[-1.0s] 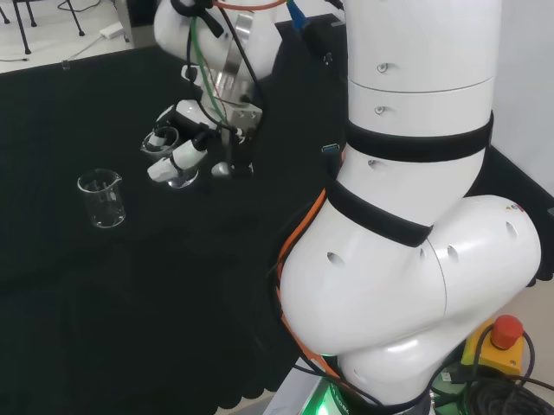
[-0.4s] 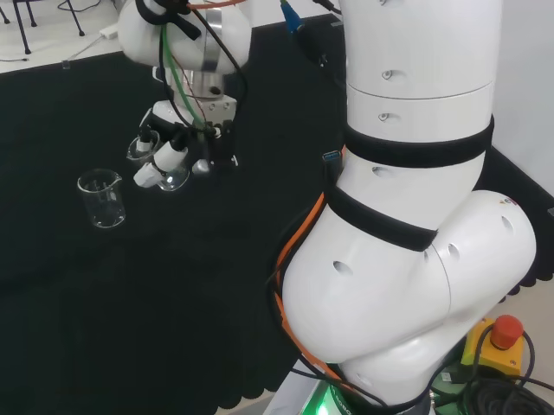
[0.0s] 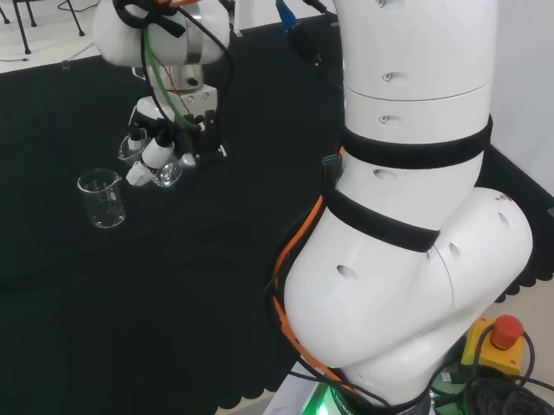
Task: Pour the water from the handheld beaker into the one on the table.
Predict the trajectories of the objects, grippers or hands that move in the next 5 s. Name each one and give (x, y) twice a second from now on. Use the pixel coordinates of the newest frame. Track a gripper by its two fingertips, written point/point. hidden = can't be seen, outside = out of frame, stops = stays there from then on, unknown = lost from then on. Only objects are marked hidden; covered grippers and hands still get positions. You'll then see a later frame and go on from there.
clear glass beaker: (150, 159) (140, 156) (137, 154) (136, 155) (136, 156) (134, 158) (131, 161) (126, 162) (121, 160) (122, 158) (123, 156)
white two-finger robot gripper: (132, 180)/(133, 146) (125, 180)/(120, 145) (126, 181)/(116, 144) (126, 183)/(117, 146) (126, 184)/(118, 148) (126, 187)/(119, 150) (123, 190)/(117, 154) (119, 192)/(113, 156) (115, 191)/(109, 155) (116, 189)/(110, 153) (117, 187)/(111, 151)

